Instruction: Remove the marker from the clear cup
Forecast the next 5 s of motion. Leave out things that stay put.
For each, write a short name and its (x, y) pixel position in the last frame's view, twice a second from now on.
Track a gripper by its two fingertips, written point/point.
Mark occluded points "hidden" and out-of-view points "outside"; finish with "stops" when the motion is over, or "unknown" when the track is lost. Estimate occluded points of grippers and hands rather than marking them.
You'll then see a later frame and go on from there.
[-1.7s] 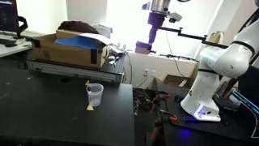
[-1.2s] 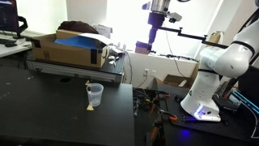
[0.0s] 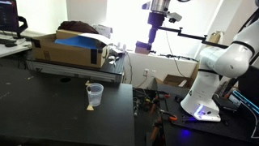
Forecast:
gripper: (148, 46)/(148, 50) (140, 41)/(140, 45) (127, 49)/(127, 54) (122, 60)/(124, 66) (120, 65)/(122, 72) (118, 67)/(120, 75) (113, 67)/(115, 74) (105, 73)/(107, 80) (99, 73)/(100, 80) (98, 74)/(98, 81) (96, 77)/(96, 83)

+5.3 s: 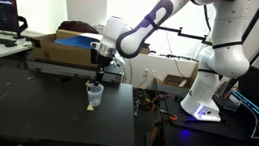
black and white marker: (90, 95) (90, 95) (90, 95) (90, 95) (90, 95) (90, 95) (90, 95) (89, 95) (88, 92) (88, 85) (93, 76)
gripper: (96, 79)/(96, 85) (98, 84)/(98, 90) (94, 85)/(94, 90) (93, 86)/(93, 91) (94, 89)/(94, 93) (92, 89)/(92, 93) (90, 88)/(90, 91) (88, 87)/(87, 89) (86, 84)/(86, 86) (88, 78)/(88, 80) (94, 68)/(93, 70)

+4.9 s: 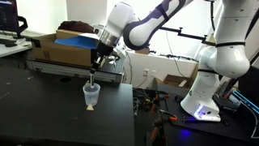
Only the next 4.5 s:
black and white marker: (92, 79) (97, 67) (109, 67) (110, 73) (111, 79) (107, 84) (103, 88) stops
gripper: (92, 71)/(92, 73) (98, 58)/(97, 60) (109, 60)/(108, 61) (112, 66)/(111, 67) (110, 73)/(109, 74) (108, 78)/(107, 79) (108, 77)/(104, 80) (105, 71)/(99, 77) (104, 61)/(97, 66) (104, 58)/(100, 63)

